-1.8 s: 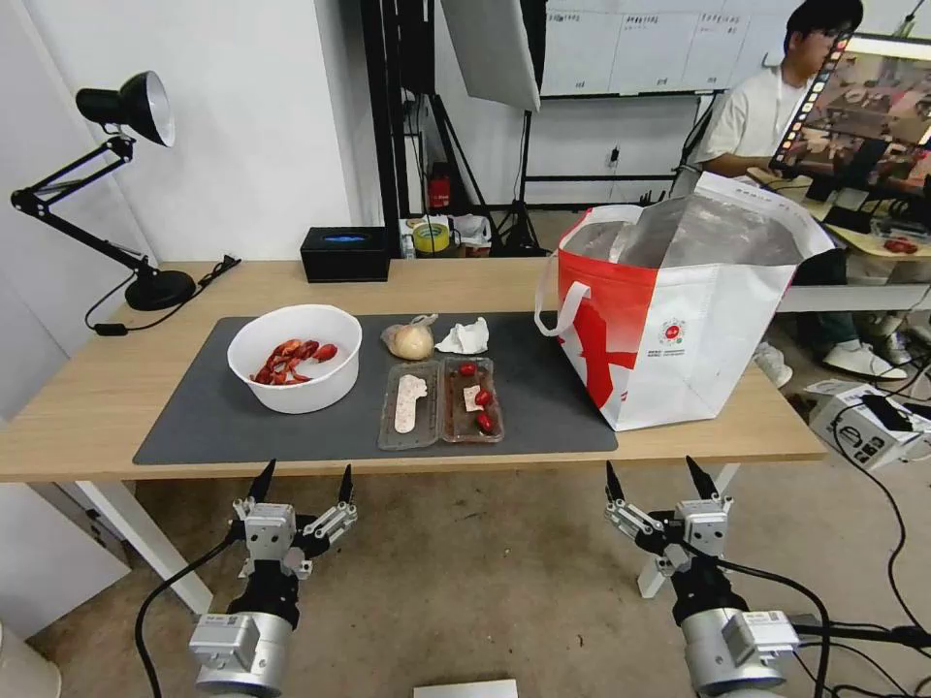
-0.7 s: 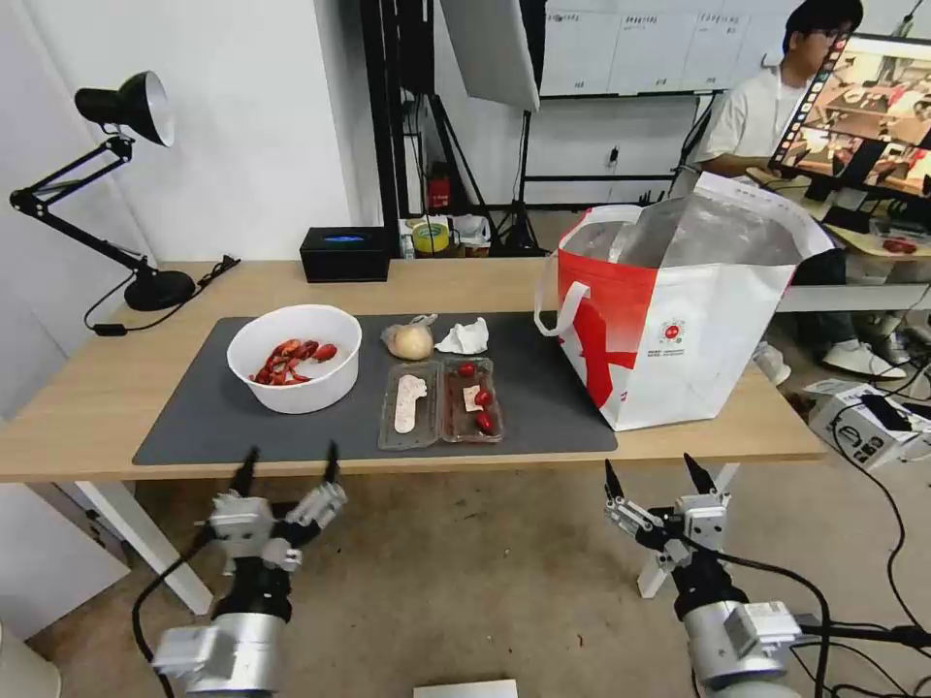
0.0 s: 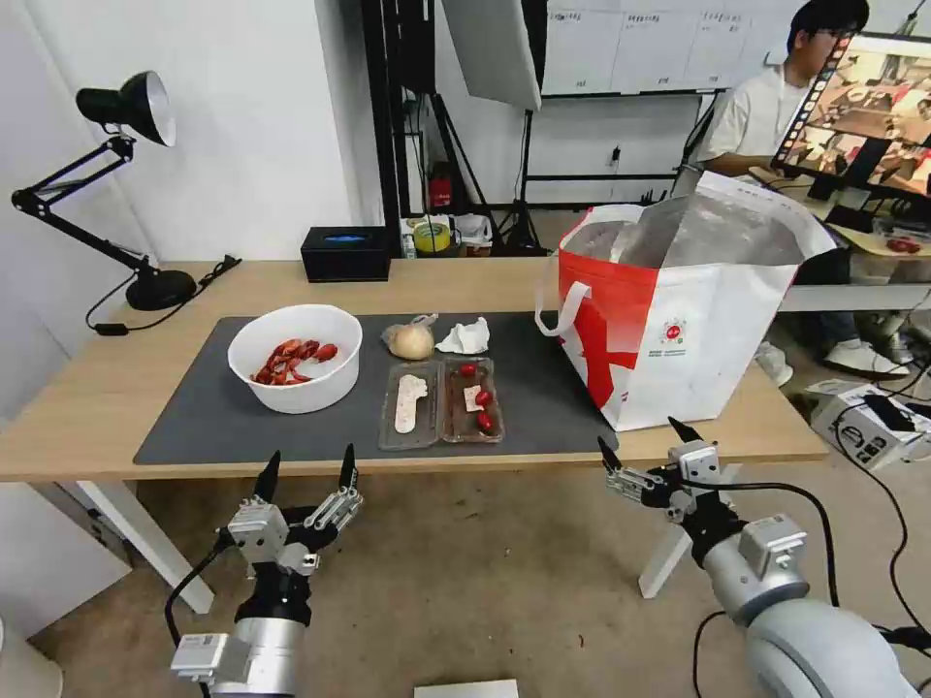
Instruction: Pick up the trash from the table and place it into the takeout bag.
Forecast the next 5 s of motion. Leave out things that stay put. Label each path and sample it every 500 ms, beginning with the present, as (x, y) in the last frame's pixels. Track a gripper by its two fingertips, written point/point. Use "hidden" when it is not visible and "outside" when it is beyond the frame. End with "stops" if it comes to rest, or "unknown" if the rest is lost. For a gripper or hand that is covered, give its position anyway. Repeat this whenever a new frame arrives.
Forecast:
clear plastic clamshell container: (441, 403) (441, 403) (441, 403) (441, 403) (441, 403) (441, 403) (441, 400) (464, 396) stops
robot's left gripper: (277, 458)/(352, 448) (347, 476)/(399, 450) (401, 469)/(433, 427) (415, 459)/(445, 416) (428, 458)/(457, 415) (429, 454)/(458, 410) (423, 446)/(450, 401) (426, 415)/(446, 370) (425, 402)/(454, 363) (454, 369)/(482, 386) (476, 399)/(476, 400)
robot's right gripper: (671, 423)/(601, 442) (670, 426)/(600, 445) (664, 435)/(595, 454) (664, 440)/(596, 458) (666, 442)/(597, 460) (666, 446)/(598, 463) (665, 448)/(597, 465) (664, 453)/(596, 469) (665, 456)/(597, 471) (649, 441)/(585, 445) (642, 440)/(582, 438)

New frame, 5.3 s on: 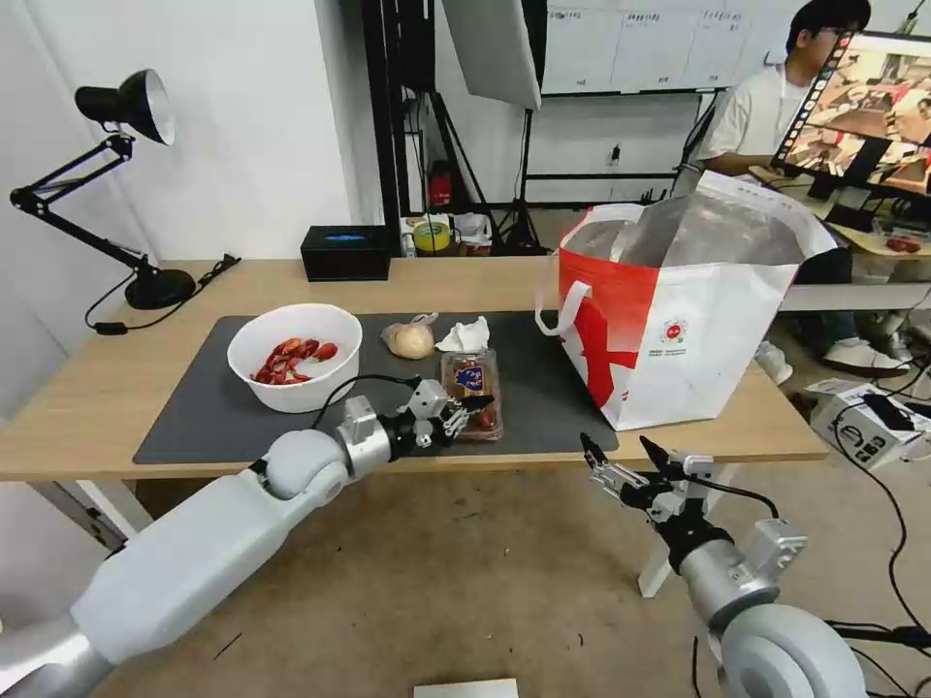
robot's left gripper: (491, 399)/(492, 399) (498, 395)/(498, 395) (485, 397)/(485, 397) (475, 404)/(475, 404) (475, 407)/(476, 407) (465, 406)/(466, 406) (466, 409)/(466, 409) (465, 406)/(465, 406) (467, 408)/(467, 408) (466, 404)/(466, 404) (458, 406)/(458, 406)
robot's right gripper: (642, 442)/(583, 439) (636, 436)/(583, 428) (613, 409)/(572, 389) (573, 390)/(540, 362) (534, 391)/(494, 366) (513, 392)/(472, 369) (502, 389)/(458, 369) (492, 398)/(448, 378) (483, 399)/(439, 380) (477, 403)/(442, 389) (466, 403)/(455, 399)

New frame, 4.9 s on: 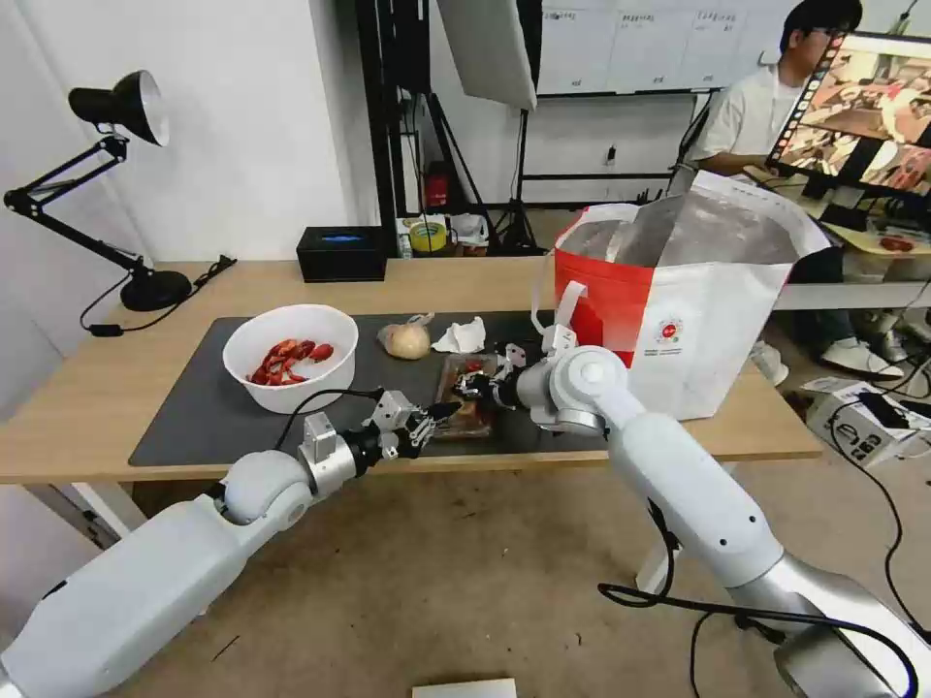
clear plastic clamshell container: (465, 397) (465, 396) (474, 340) (555, 218) (668, 177) (669, 211) (660, 243) hidden hidden hidden hidden
robot's left gripper: (458, 405)/(459, 405) (435, 407)/(435, 407) (377, 416)/(400, 433) (348, 435)/(396, 465) (348, 436)/(397, 467) (353, 438)/(402, 469) (358, 435)/(407, 468) (353, 434)/(403, 466) (347, 430)/(397, 462) (331, 428)/(382, 457) (318, 433)/(371, 462)
robot's right gripper: (468, 403)/(454, 398) (463, 398)/(458, 396) (468, 329)/(466, 327) (552, 188)/(550, 185) (662, 175)/(659, 173) (660, 209)/(658, 207) (646, 235)/(639, 226) (654, 246)/(629, 212) (658, 222)/(623, 180) (651, 236)/(595, 235) (621, 337)/(560, 360)

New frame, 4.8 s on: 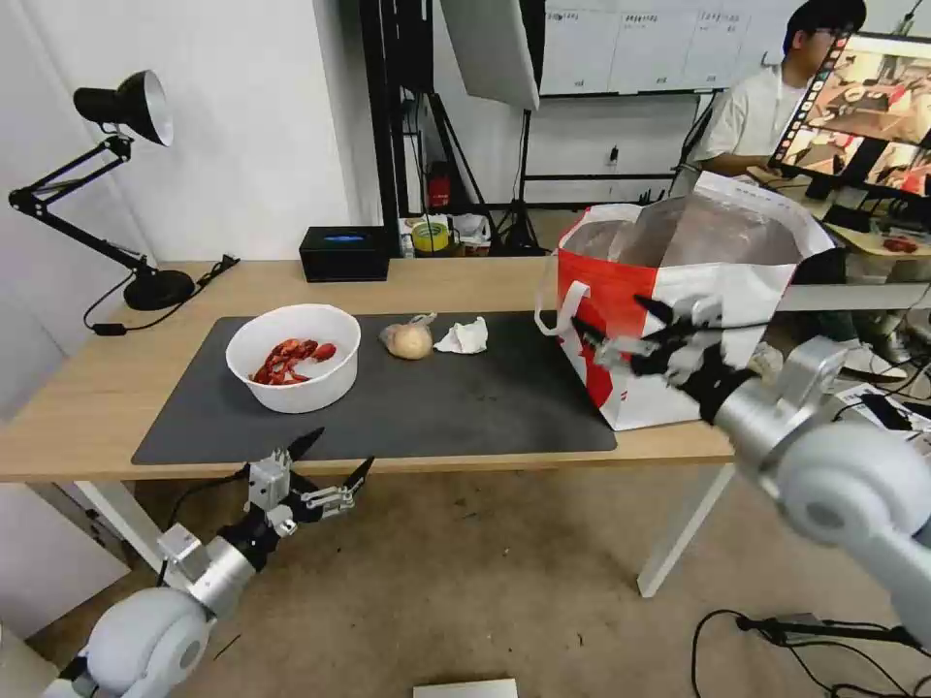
robot's left gripper: (320, 431)/(372, 460) (306, 440)/(361, 466) (264, 474)/(323, 487) (259, 494)/(319, 505) (258, 490)/(318, 501) (264, 479)/(324, 490) (257, 477)/(318, 487) (257, 487)/(318, 496) (259, 486)/(320, 495) stops
robot's right gripper: (633, 302)/(573, 324) (621, 381)/(561, 402) (642, 455)/(580, 466) (641, 470)/(579, 479) (638, 467)/(577, 476) (588, 412)/(530, 425) (513, 366)/(459, 379) (486, 337)/(434, 341) (494, 336)/(444, 338) (489, 335)/(441, 337) (484, 336)/(447, 338)

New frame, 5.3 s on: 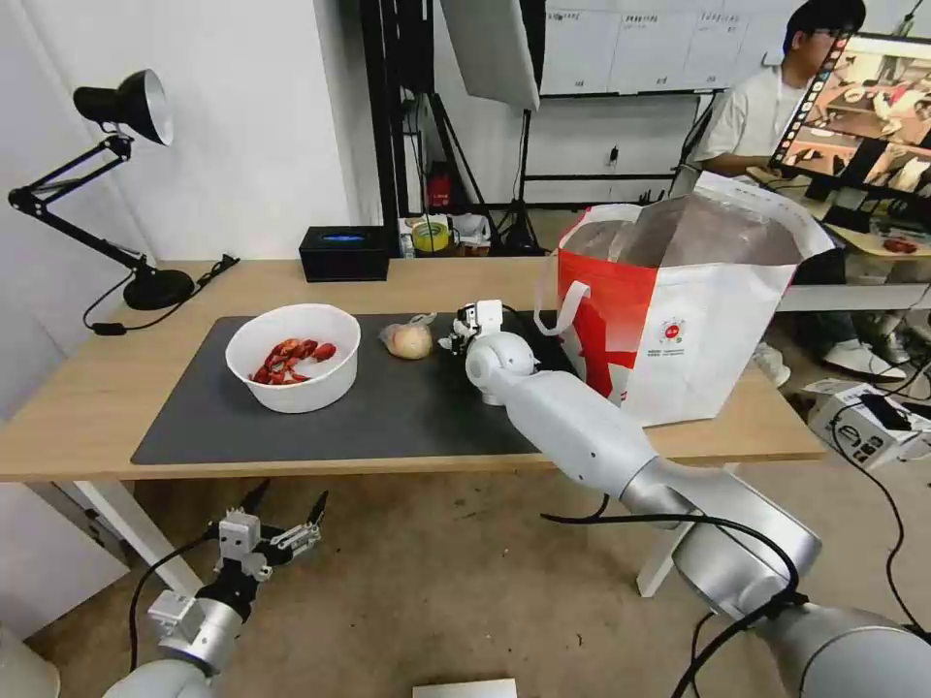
crumpled white tissue: (464, 334) (471, 326) (528, 272) (585, 218) (628, 192) (649, 206) hidden hidden hidden hidden hidden
robot's right gripper: (477, 339)/(456, 340) (472, 334)/(471, 334) (478, 315)/(478, 315) (584, 204)/(584, 204) (628, 195)/(627, 195) (658, 209)/(629, 209) (674, 210)/(608, 211) (594, 244)/(532, 256) (576, 368)/(517, 390) (577, 450)/(519, 471) (575, 473)/(518, 493)

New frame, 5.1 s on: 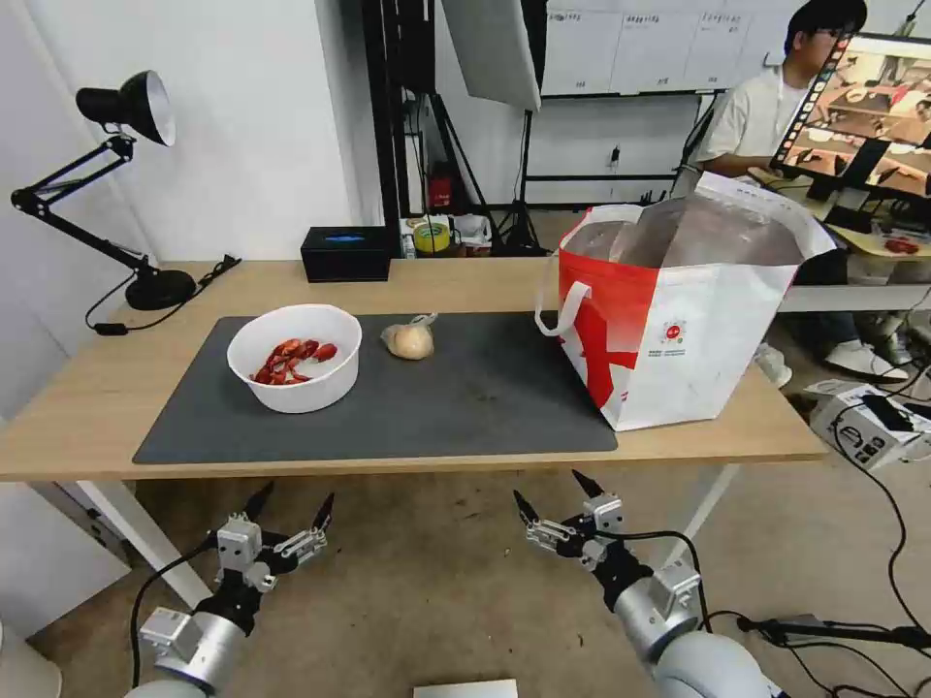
bun in plastic wrap: (410, 339) (410, 339) (410, 339) (410, 339) (410, 339) (409, 339) (406, 340) (414, 330) (425, 317) (495, 242) (548, 198)
robot's left gripper: (271, 486)/(333, 497) (269, 487)/(331, 499) (265, 486)/(328, 497) (265, 492)/(328, 501) (258, 497)/(322, 506) (258, 496)/(322, 505) (261, 494)/(324, 503) (259, 495)/(322, 503) (258, 495)/(322, 505) (274, 499)/(338, 508) (286, 494)/(351, 505)
robot's right gripper: (574, 475)/(517, 495) (543, 446)/(487, 464) (491, 358)/(438, 372) (439, 312)/(388, 323) (426, 309)/(378, 320) (431, 319)/(385, 331) (433, 331)/(390, 346) (418, 341)/(398, 348) (427, 315)/(422, 317) (485, 232)/(480, 234) (605, 191)/(600, 192)

